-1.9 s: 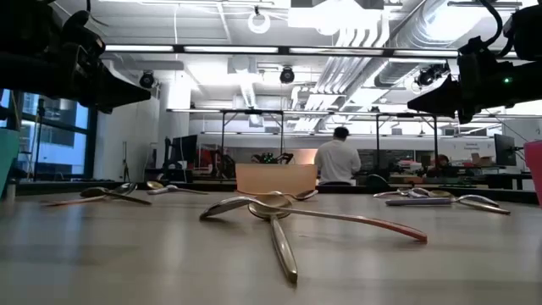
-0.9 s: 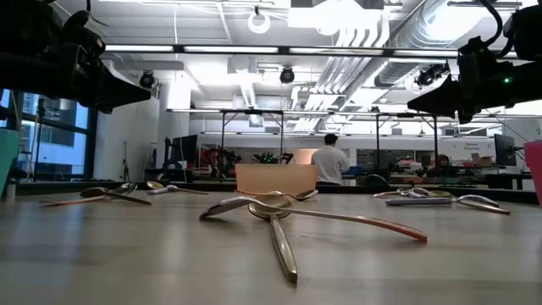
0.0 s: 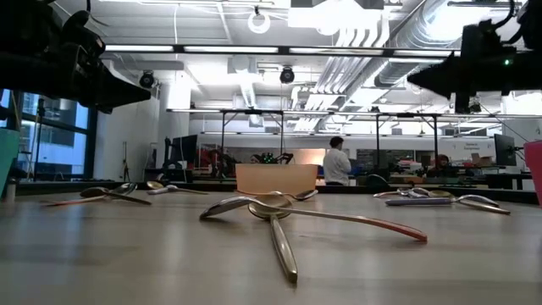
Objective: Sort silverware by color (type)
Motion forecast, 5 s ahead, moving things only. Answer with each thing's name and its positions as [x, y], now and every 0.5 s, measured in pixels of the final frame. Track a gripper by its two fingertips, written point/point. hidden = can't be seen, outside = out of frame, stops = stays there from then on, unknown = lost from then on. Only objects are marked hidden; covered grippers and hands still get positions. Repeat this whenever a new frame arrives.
purple-handled silver spoon: [442, 202] [442, 202] [442, 202] [442, 202] [443, 202] [447, 202] [417, 172] [466, 85] [535, 64] hidden hidden
robot's right gripper: [407, 76]/[407, 76] [384, 82]/[384, 82] [375, 137]/[376, 138] [424, 176]/[420, 176] [440, 210]/[435, 207] [439, 212]/[439, 211] [404, 166]/[404, 166] [472, 74]/[473, 74] outside outside outside

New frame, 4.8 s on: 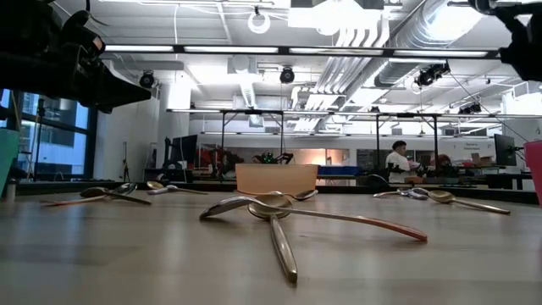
robot's right gripper: outside outside outside [429, 120]/[429, 120] [395, 153]/[395, 153] [403, 165]/[402, 165] [408, 183]/[404, 181] [402, 186]/[398, 184] [402, 192]/[398, 190] [405, 194]/[402, 193] [410, 187]/[406, 187]

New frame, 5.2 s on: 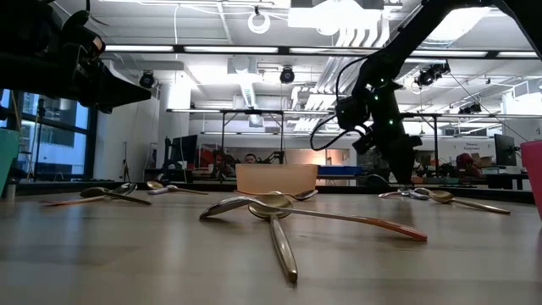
red-handled silver spoon: [405, 193] [405, 193] [405, 193] [406, 193] [404, 184] [399, 162] [349, 129] [296, 134] [279, 162] hidden hidden
robot's right gripper: [409, 184]/[404, 182] [408, 194]/[402, 191] [402, 194]/[399, 193] [403, 194]/[401, 194] [402, 194]/[402, 194] [400, 168]/[400, 168] [332, 121]/[332, 121] [283, 124]/[283, 124] [277, 156]/[277, 156] [270, 164]/[271, 164] [272, 162]/[273, 162]

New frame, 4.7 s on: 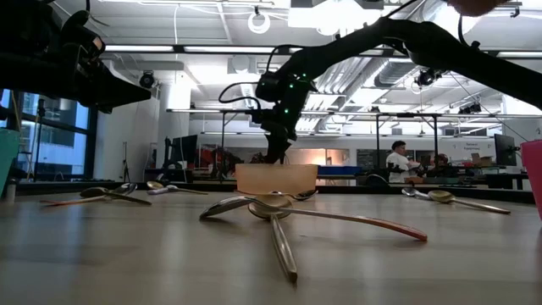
robot's left gripper: [151, 96]/[151, 96] [151, 96]/[151, 96] [151, 96]/[151, 96] [151, 96]/[151, 96] [151, 96]/[151, 96] [143, 87]/[143, 87] [161, 123]/[161, 123] [153, 159]/[151, 158] [130, 188]/[119, 191] [122, 201]/[112, 203] [113, 201]/[112, 202]
robot's right gripper: [269, 164]/[270, 164] [265, 149]/[265, 149] [223, 127]/[223, 127] [216, 129]/[216, 129] [267, 107]/[267, 107] [308, 93]/[308, 93] stops

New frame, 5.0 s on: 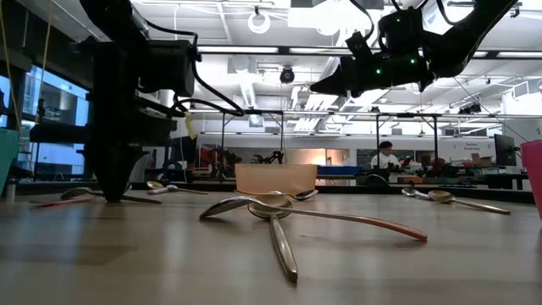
gold spoon: [109, 196] [119, 156] [7, 83] hidden hidden hidden hidden hidden hidden hidden hidden
robot's left gripper: [113, 201]/[112, 202] [123, 158]/[122, 158] outside outside outside outside outside outside outside [168, 90]/[168, 90] [210, 120]/[210, 120]
robot's right gripper: [310, 89]/[310, 89] [310, 89]/[310, 89] [310, 91]/[310, 91] [311, 95]/[311, 95] [311, 98]/[311, 98] [312, 100]/[312, 100] [312, 101]/[312, 101] [312, 101]/[312, 101] [312, 101]/[312, 101] [312, 101]/[312, 101] [313, 106]/[313, 106]

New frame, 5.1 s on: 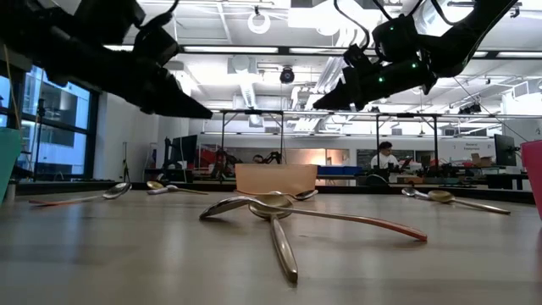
red-handled silver spoon: [279, 194] [279, 194] [279, 194] [278, 194] [276, 193] [273, 193] [270, 193] [267, 196] [269, 197] [261, 174] [240, 197]
robot's left gripper: [213, 116]/[212, 116] [214, 118]/[214, 118] [214, 118]/[213, 118] [233, 103]/[233, 102] [251, 118]/[252, 117] [257, 175]/[261, 178] [260, 190]/[267, 192] [253, 198]/[257, 200] [250, 205]/[251, 205] [252, 156]/[252, 156] [240, 156]/[241, 156]
robot's right gripper: [313, 107]/[313, 107] [316, 115]/[316, 115] [315, 113]/[315, 113] [317, 106]/[317, 106] [318, 105]/[318, 105] [315, 91]/[315, 91] [316, 95]/[316, 95] [316, 95]/[316, 95] [316, 97]/[316, 97] [317, 103]/[317, 103] [314, 104]/[314, 104]

